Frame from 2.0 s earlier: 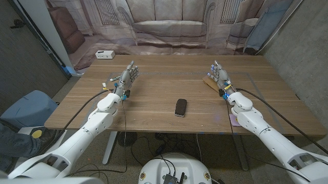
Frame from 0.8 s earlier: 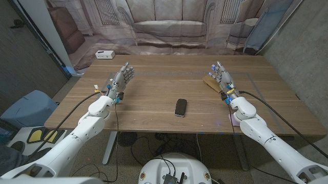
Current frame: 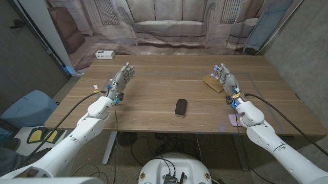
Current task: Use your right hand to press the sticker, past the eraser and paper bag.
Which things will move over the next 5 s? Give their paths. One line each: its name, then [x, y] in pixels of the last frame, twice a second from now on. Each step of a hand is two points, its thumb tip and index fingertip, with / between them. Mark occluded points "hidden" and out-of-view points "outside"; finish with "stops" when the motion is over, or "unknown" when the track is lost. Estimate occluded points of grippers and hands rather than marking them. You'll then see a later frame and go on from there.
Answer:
left robot hand: [128, 63]/[133, 67] [128, 62]/[133, 66] [129, 62]/[134, 66] [131, 61]/[136, 65] [133, 61]/[137, 65] [136, 60]/[141, 64] [140, 59]/[144, 64] [142, 60]/[146, 64] [143, 60]/[147, 65] [145, 60]/[149, 65] [146, 60]/[150, 65]
right robot hand: [222, 64]/[216, 66] [227, 66]/[220, 68] [234, 68]/[227, 71] [241, 71]/[233, 73] [248, 74]/[239, 76] [252, 78]/[243, 79] [256, 82]/[247, 82] [261, 86]/[251, 86] [264, 91]/[253, 91] [267, 97]/[255, 96] [267, 102]/[257, 100]

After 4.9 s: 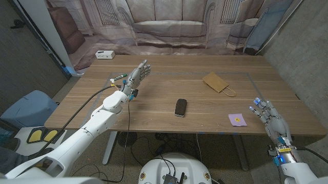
right robot hand: [268, 101]/[257, 99] [263, 105]/[257, 103] [258, 107]/[258, 101] [252, 110]/[256, 102] [247, 111]/[255, 102] [240, 113]/[252, 100] [235, 114]/[249, 100] [231, 116]/[247, 99] [229, 116]/[244, 100] [229, 117]/[241, 103] [229, 118]/[241, 106]

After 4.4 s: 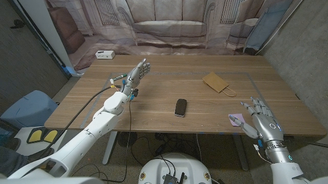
right robot hand: [229, 117]/[241, 103] [229, 118]/[241, 105] [229, 119]/[240, 107] [229, 120]/[239, 110] [228, 122]/[238, 113] [227, 122]/[236, 115] [226, 122]/[236, 117] stops

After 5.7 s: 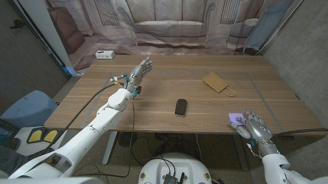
right robot hand: [228, 121]/[236, 119] [228, 121]/[236, 119] [228, 122]/[235, 119] [228, 123]/[235, 120] [228, 121]/[235, 118] [228, 120]/[235, 115] [228, 118]/[235, 113] [227, 117]/[240, 103] [227, 114]/[241, 99] [226, 109]/[239, 96] [224, 104]/[238, 91]

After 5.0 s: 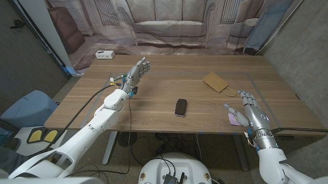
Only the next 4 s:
right robot hand: [224, 104]/[238, 91] [223, 99]/[237, 86] [224, 92]/[234, 83] [224, 87]/[233, 79] [224, 82]/[230, 75] [221, 76]/[225, 72] [219, 70]/[221, 70] [219, 65]/[217, 69] [219, 63]/[216, 65]

